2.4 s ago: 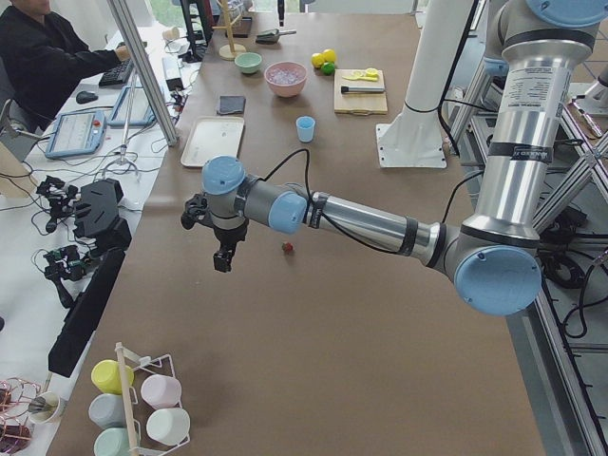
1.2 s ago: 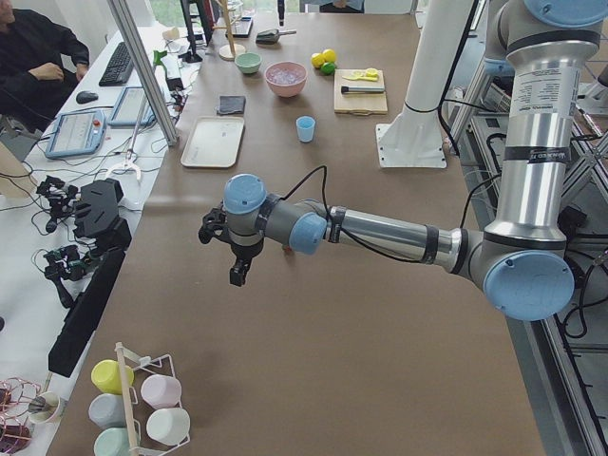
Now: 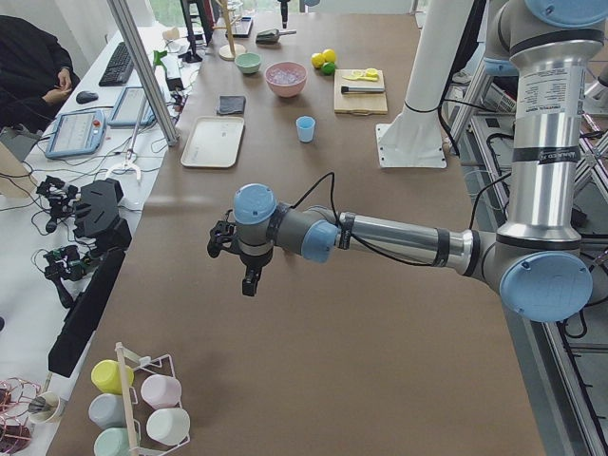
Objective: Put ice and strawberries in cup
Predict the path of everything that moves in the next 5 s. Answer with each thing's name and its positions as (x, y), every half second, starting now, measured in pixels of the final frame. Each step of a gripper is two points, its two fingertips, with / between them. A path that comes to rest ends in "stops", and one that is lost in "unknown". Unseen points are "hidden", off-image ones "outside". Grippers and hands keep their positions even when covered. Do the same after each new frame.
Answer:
robot's right gripper: (284, 27)/(284, 19) (282, 33)/(281, 25) (273, 48)/(274, 41) (272, 62)/(273, 54) (275, 71)/(278, 64) (278, 75)/(280, 68) (278, 76)/(281, 69) (279, 76)/(282, 69) (278, 77)/(282, 70) stops

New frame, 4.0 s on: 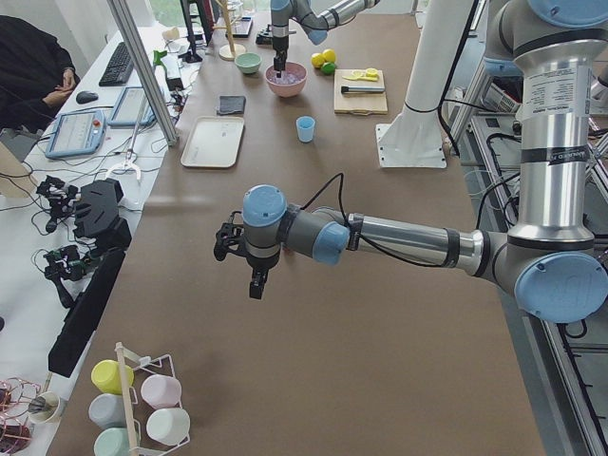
clear ice cube: (278, 76) (278, 74) (278, 72) (279, 74) (284, 84) (289, 95) (300, 107) (306, 115) (307, 118) hidden hidden
robot's left gripper: (258, 294)/(266, 264) (262, 292)/(270, 261) (263, 292)/(271, 262) (263, 292)/(271, 262) (264, 293)/(271, 263) (265, 295)/(272, 264) (267, 296)/(274, 265) (270, 298)/(277, 267) stops
robot's right gripper: (279, 77)/(282, 70) (280, 78)/(283, 72) (279, 77)/(281, 74) (277, 70)/(279, 68) (278, 73)/(280, 71) (287, 95)/(289, 92) (300, 110)/(302, 107) (307, 117)/(308, 114) (305, 119)/(307, 111) (290, 104)/(294, 96) (275, 82)/(276, 73)

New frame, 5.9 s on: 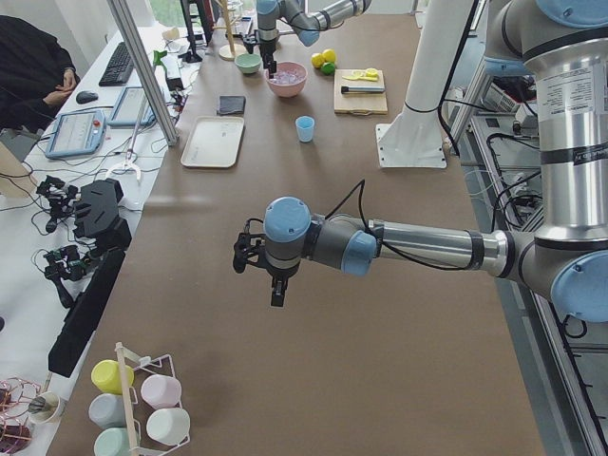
clear ice cube: (275, 80) (275, 80) (275, 80) (275, 80) (275, 79) (275, 75) (275, 70) (279, 73) (292, 94) (299, 107) (304, 114)
robot's right gripper: (271, 78)/(265, 69) (274, 80)/(268, 71) (275, 80)/(270, 71) (275, 80)/(270, 72) (275, 80)/(271, 72) (275, 78)/(273, 75) (274, 75)/(272, 72) (277, 67)/(276, 64) (290, 89)/(290, 87) (305, 114)/(305, 111) (307, 119)/(307, 116)

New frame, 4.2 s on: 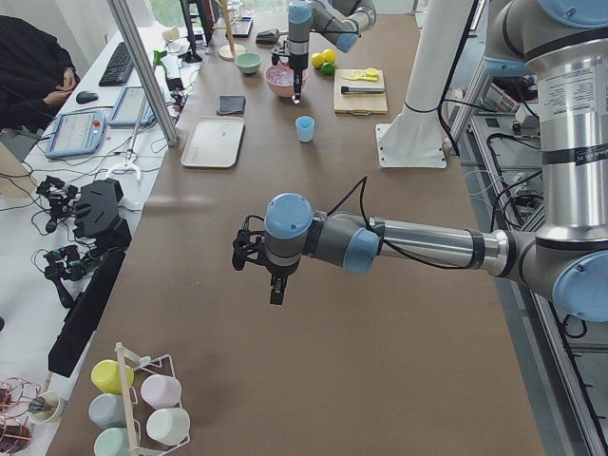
clear ice cube: (296, 102) (301, 109) (305, 117) hidden hidden hidden hidden hidden hidden hidden hidden
robot's right gripper: (296, 100)/(297, 97) (306, 117)/(306, 114) (307, 119)/(307, 116) (305, 120)/(306, 112) (292, 101)/(295, 94) (281, 74)/(286, 67) (283, 69)/(288, 61) (288, 78)/(292, 69) stops

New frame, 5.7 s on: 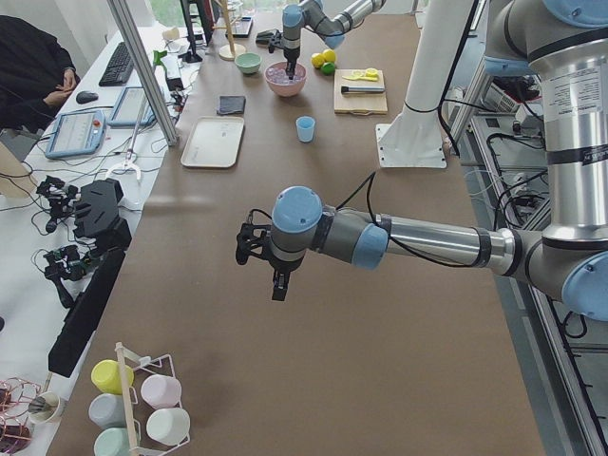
clear ice cube: (290, 79) (288, 75) (285, 73) (290, 84) (301, 105) hidden hidden hidden hidden hidden hidden
robot's left gripper: (277, 294)/(282, 261) (277, 294)/(282, 261) (277, 294)/(282, 261) (278, 297)/(283, 264) (279, 300)/(283, 267) (279, 300)/(283, 267) (278, 299)/(281, 266) (270, 274)/(270, 243) (275, 251)/(274, 225) (279, 247)/(277, 224) (280, 253)/(278, 234)
robot's right gripper: (290, 79)/(292, 74) (289, 76)/(291, 73) (285, 70)/(287, 67) (287, 84)/(289, 81) (301, 106)/(303, 103) (302, 118)/(303, 115) (301, 119)/(304, 113) (287, 94)/(291, 84) (279, 72)/(282, 62) (276, 63)/(277, 53) (274, 62)/(276, 52)

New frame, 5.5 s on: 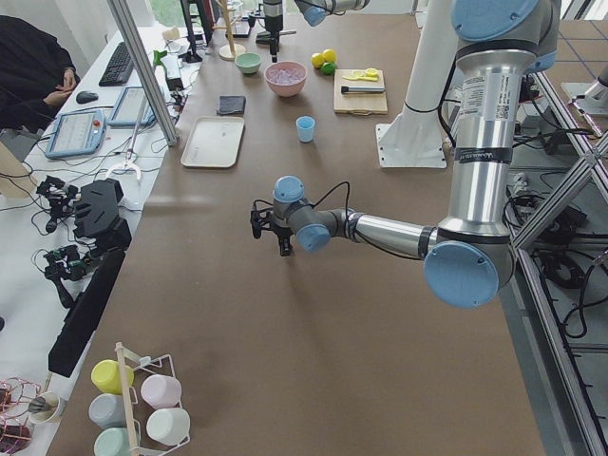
robot's left gripper: (283, 254)/(281, 238) (289, 254)/(286, 239) (290, 251)/(288, 242) (290, 247)/(289, 239) (290, 209)/(288, 201) (304, 152)/(300, 146) (324, 127)/(321, 122) (321, 120)/(318, 115) (315, 121)/(312, 116) (312, 124)/(308, 115) (297, 130)/(292, 112)
robot's right gripper: (274, 62)/(276, 52) (275, 62)/(276, 52) (275, 62)/(276, 52) (274, 62)/(276, 52) (274, 62)/(276, 52) (274, 59)/(276, 49) (274, 46)/(274, 36) (279, 36)/(278, 26) (281, 33)/(281, 24) (284, 33)/(283, 23) (286, 30)/(285, 20)

